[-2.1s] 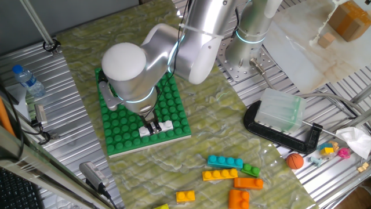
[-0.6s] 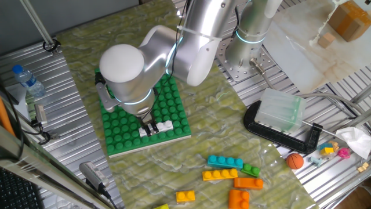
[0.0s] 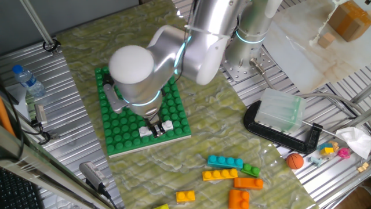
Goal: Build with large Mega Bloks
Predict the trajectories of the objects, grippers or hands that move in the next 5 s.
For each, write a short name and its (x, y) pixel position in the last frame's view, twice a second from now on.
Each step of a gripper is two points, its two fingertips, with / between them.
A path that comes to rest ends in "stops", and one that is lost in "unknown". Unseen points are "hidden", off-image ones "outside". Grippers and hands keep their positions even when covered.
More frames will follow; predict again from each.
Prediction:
gripper: (158, 129)/(158, 129) (165, 134)/(165, 134) (173, 147)/(173, 147) (180, 153)/(180, 153) (181, 154)/(181, 154) (181, 154)/(181, 154) (185, 159)/(184, 157) (194, 178)/(191, 173) (201, 193)/(196, 183) (197, 196)/(192, 185) (195, 199)/(191, 188)

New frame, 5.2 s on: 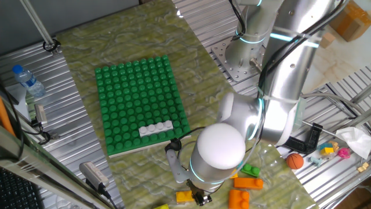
gripper: (196, 197)/(192, 186) (205, 185)/(200, 175) (213, 180)/(208, 170) (214, 180)/(209, 170) (213, 178)/(210, 171) (212, 178)/(209, 173) (209, 182)/(206, 177) (215, 179)/(209, 168) stops

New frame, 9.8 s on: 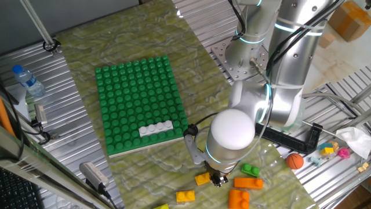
long yellow four-stud block: (213, 175) (213, 175) (213, 175) (213, 175) (213, 175) (212, 174) (212, 173) (205, 165) (192, 155) (179, 145) (169, 136)
gripper: (214, 179)/(209, 170) (213, 178)/(210, 172) (213, 178)/(211, 172) (214, 180)/(209, 170) (214, 180)/(210, 170) (213, 178)/(210, 171) (214, 177)/(211, 171) (207, 170)/(204, 163) (193, 154)/(190, 147) (175, 147)/(173, 140) (170, 137)/(167, 130)

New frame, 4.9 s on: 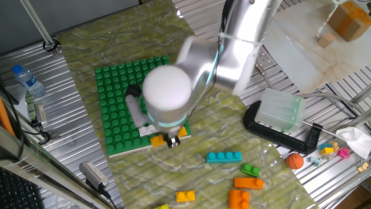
long yellow four-stud block: (169, 136) (168, 134) (168, 132) (167, 130) (163, 127) (160, 124) (158, 123) (157, 124) (156, 125) stops
gripper: (170, 140)/(167, 133) (170, 136)/(167, 129) (170, 136)/(167, 129) (170, 136)/(166, 130) (162, 126)/(160, 119) (159, 128)/(157, 121) (158, 128)/(157, 121) (158, 128)/(156, 121) (157, 129)/(155, 123) stops

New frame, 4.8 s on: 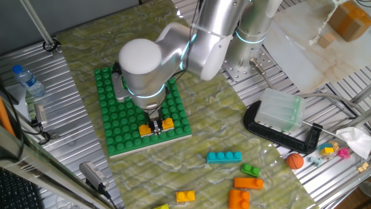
gripper: (157, 131)/(155, 124) (157, 131)/(155, 124) (156, 131)/(155, 125) (156, 131)/(154, 125) (156, 131)/(155, 125) (156, 131)/(155, 125) (161, 125)/(159, 117) (164, 116)/(164, 116) (160, 119)/(160, 119) (160, 126)/(160, 126) (159, 125)/(159, 125)

